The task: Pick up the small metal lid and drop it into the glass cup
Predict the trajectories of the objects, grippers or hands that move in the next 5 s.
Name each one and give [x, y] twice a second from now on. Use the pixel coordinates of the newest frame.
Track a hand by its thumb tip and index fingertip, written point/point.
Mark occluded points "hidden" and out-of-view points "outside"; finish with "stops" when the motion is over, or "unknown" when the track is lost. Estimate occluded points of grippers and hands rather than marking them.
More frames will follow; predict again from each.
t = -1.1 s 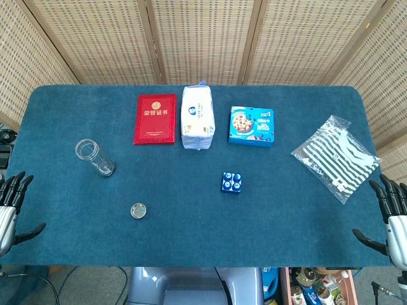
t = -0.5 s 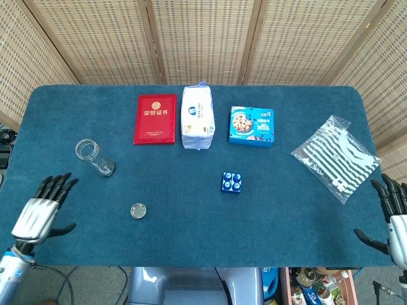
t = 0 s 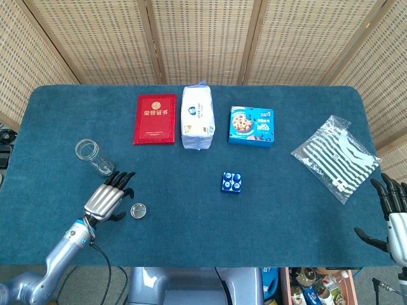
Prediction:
small round metal lid: [139, 211] [139, 211] [139, 211] [139, 211] [141, 207] [144, 189] [115, 153] [84, 149] [84, 149] [85, 150] [87, 150]
left robot hand: [125, 213]/[132, 197] [131, 213]/[136, 202] [135, 213]/[139, 206] [137, 212]/[141, 206] [140, 209]/[142, 204] [142, 191]/[144, 186] [113, 154]/[115, 149] [85, 147]/[86, 142] [81, 146]/[83, 140] [80, 146]/[84, 137] [77, 151]/[79, 114]

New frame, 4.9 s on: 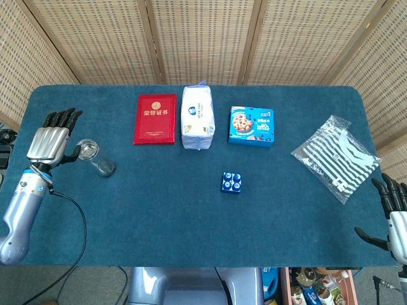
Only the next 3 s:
left robot hand: [79, 146]/[81, 112] [72, 170]/[69, 123] [65, 170]/[83, 153] [68, 168]/[84, 153] [71, 167]/[86, 154] [73, 166]/[87, 154] [55, 165]/[56, 135]

